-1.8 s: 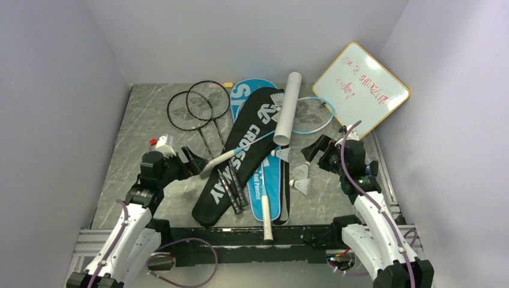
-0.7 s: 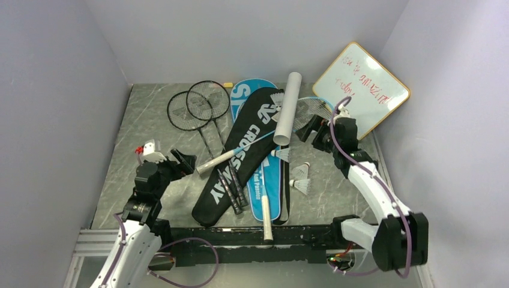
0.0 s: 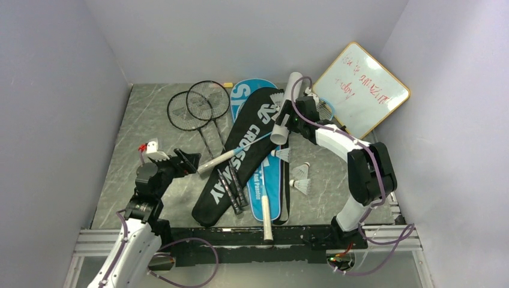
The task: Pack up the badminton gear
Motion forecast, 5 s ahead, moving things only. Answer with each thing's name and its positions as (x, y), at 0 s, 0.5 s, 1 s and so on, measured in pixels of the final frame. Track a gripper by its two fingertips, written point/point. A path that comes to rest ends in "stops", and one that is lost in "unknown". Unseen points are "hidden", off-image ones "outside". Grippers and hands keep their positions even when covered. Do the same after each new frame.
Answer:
white shuttlecock tube: (287, 108) (290, 107) (288, 98) (259, 102) (226, 125) (233, 138) (235, 146) (235, 150) (232, 148) (228, 148) (224, 151)
robot's left gripper: (182, 157)/(200, 154) (184, 158)/(201, 154) (192, 158)/(207, 152) (198, 143)/(211, 139) (195, 140)/(208, 138) (186, 125)/(205, 139) (211, 122)/(219, 151) (237, 135)/(236, 162) (236, 140)/(232, 166) (239, 141)/(234, 166) (239, 146)/(235, 163)
robot's right gripper: (277, 120)/(294, 128) (279, 124)/(292, 129) (289, 113)/(303, 119) (266, 128)/(279, 128) (243, 149)/(253, 146) (248, 158)/(259, 155) (252, 164)/(262, 161) (249, 164)/(260, 162) (248, 159)/(260, 156) (247, 162)/(257, 160) (246, 165)/(255, 163)

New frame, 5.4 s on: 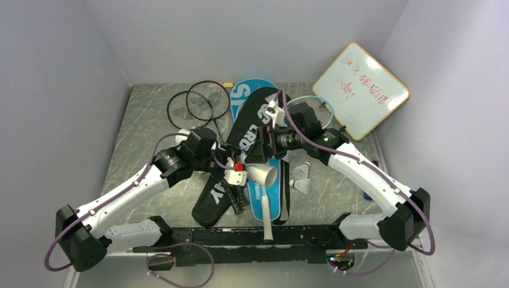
white shuttlecock tube: (226, 158) (226, 166) (224, 171) (222, 174) (219, 171) (216, 161) (216, 158) (217, 158) (221, 159) (225, 160) (231, 159)
white feather shuttlecock: (273, 101) (273, 101) (273, 101) (273, 101) (273, 101) (273, 101) (273, 101) (273, 101) (276, 93) (280, 84) (270, 90)
robot's left gripper: (241, 153)/(237, 171) (239, 163)/(237, 182) (233, 165)/(234, 184) (234, 166)/(235, 186) (231, 161)/(235, 181) (220, 147)/(231, 162) (221, 146)/(231, 161) (222, 147)/(232, 162) (223, 147)/(233, 163) (228, 149)/(238, 164) (236, 149)/(246, 163)
robot's right gripper: (246, 160)/(260, 156) (268, 107)/(291, 108) (279, 97)/(300, 102) (271, 100)/(290, 102) (269, 102)/(288, 102) (265, 100)/(281, 99) (266, 103)/(281, 101) (268, 109)/(278, 107) (272, 112)/(278, 112) (271, 95)/(277, 93) (277, 92)/(281, 87)

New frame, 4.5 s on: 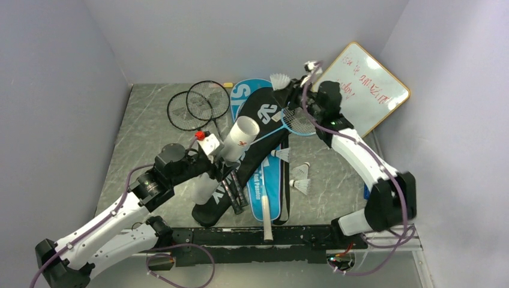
white shuttlecock tube: (225, 160) (231, 159) (238, 158) (239, 158) (239, 158) (239, 159) (238, 160) (238, 160) (237, 161) (232, 159) (225, 162)
white feather shuttlecock: (280, 84) (269, 91) (258, 98) (248, 102) (243, 108) (243, 113) (243, 114) (244, 110) (246, 110) (254, 109) (264, 125)
robot's left gripper: (229, 149)/(239, 163) (237, 148)/(246, 162) (243, 147)/(251, 162) (244, 145)/(252, 160) (244, 145)/(252, 161) (244, 147)/(252, 162) (244, 148)/(252, 163) (243, 147)/(251, 163) (243, 148)/(250, 163) (239, 147)/(247, 163) (229, 150)/(236, 167)
robot's right gripper: (271, 93)/(277, 91) (276, 93)/(279, 88) (249, 112)/(250, 104) (248, 115)/(249, 105) (250, 116)/(251, 106) (250, 117)/(251, 108) (248, 119)/(250, 108) (254, 116)/(257, 107) (254, 119)/(258, 108) (252, 125)/(257, 113) (266, 117)/(273, 113)

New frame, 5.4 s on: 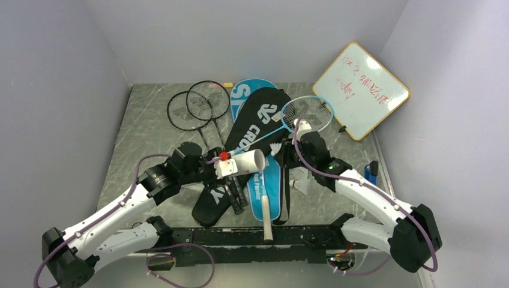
robot's right gripper: (275, 157)/(282, 155) (270, 164)/(285, 162) (268, 158)/(275, 151) (261, 171)/(264, 163) (259, 173)/(261, 166) (258, 172)/(258, 171) (265, 165)/(265, 165) (286, 143)/(287, 143) (321, 151)/(322, 151) (307, 149)/(320, 154) (271, 157)/(281, 155)

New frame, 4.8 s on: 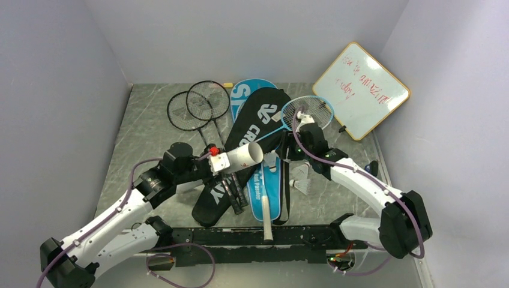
white shuttlecock tube: (218, 166) (217, 167) (217, 168) (213, 172) (212, 174) (215, 172) (228, 168) (231, 165) (229, 165) (221, 164) (218, 164)
white feather shuttlecock: (271, 162) (271, 162) hidden hidden (288, 131) (291, 127) (281, 124) (266, 128) hidden hidden hidden
robot's left gripper: (225, 158)/(231, 175) (225, 158)/(231, 175) (226, 159)/(232, 176) (231, 162)/(234, 181) (234, 164)/(235, 184) (234, 164)/(236, 183) (235, 159)/(239, 177) (237, 157)/(242, 174) (238, 157)/(242, 174) (228, 153)/(234, 170) (227, 156)/(233, 173)
robot's right gripper: (277, 151)/(290, 150) (268, 165)/(278, 163) (268, 168)/(275, 166) (270, 154)/(276, 153) (278, 143)/(284, 141) (283, 134)/(288, 132) (270, 134)/(274, 128) (257, 142)/(258, 135) (255, 147)/(260, 128) (268, 128)/(285, 124) (282, 148)/(298, 150)

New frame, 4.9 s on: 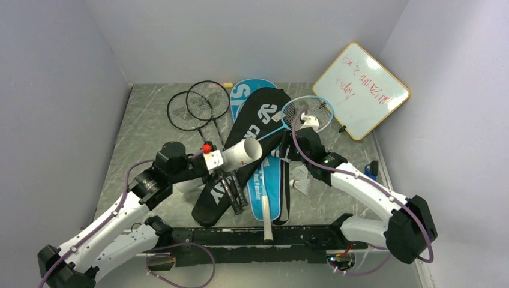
white feather shuttlecock: (281, 154) (281, 154) (281, 154) (284, 144) (280, 135) (270, 142) (255, 151) (246, 148) (242, 146) stops
robot's left gripper: (227, 155)/(232, 173) (227, 157)/(232, 175) (227, 158)/(232, 175) (226, 158)/(232, 175) (225, 157)/(230, 174) (220, 157)/(226, 173) (223, 159)/(228, 176) (221, 158)/(227, 175) (216, 153)/(224, 169) (222, 154)/(227, 172) (222, 154)/(228, 172)
robot's right gripper: (281, 147)/(297, 148) (285, 151)/(295, 154) (284, 152)/(288, 153) (286, 144)/(286, 144) (286, 135)/(286, 135) (278, 145)/(278, 145) (260, 154)/(261, 152) (265, 143)/(275, 135) (266, 144)/(278, 138) (256, 146)/(263, 138) (263, 146)/(271, 135)

